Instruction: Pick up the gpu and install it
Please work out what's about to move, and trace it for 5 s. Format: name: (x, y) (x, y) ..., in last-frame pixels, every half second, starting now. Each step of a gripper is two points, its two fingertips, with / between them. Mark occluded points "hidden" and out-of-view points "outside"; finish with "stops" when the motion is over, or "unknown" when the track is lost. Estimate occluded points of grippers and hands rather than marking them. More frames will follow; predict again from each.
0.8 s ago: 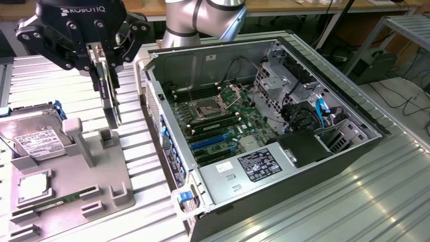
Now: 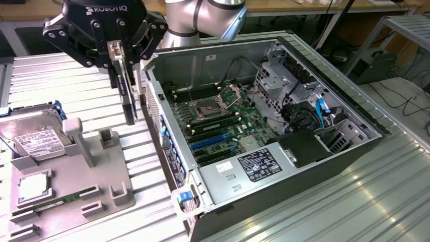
black graphics card: (124, 86) (130, 85) (135, 84) (141, 84) (146, 83) (152, 82) (157, 81) (161, 80) (169, 79) (177, 79) (183, 78)
gripper: (129, 81)/(116, 84) (134, 81)/(122, 83) (139, 80)/(127, 82) (145, 79)/(132, 81) (151, 78)/(138, 80) (156, 77)/(144, 79) (160, 76)/(148, 78) (165, 76)/(153, 77) (170, 75)/(158, 76) (176, 74)/(165, 75) (184, 72)/(173, 74)

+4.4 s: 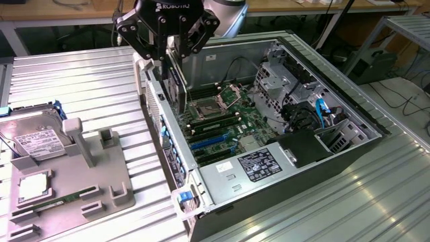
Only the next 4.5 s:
black graphics card: (175, 79) (182, 78) (188, 77) (195, 77) (202, 76) (209, 75) (216, 74) (222, 73) (228, 72) (234, 71)
gripper: (174, 74)/(163, 76) (183, 73)/(172, 74) (187, 72)/(177, 73) (194, 71)/(183, 72) (202, 69)/(191, 71) (209, 68)/(199, 70) (216, 67)/(206, 69) (224, 66)/(214, 67) (229, 65)/(220, 66) (235, 64)/(225, 65)

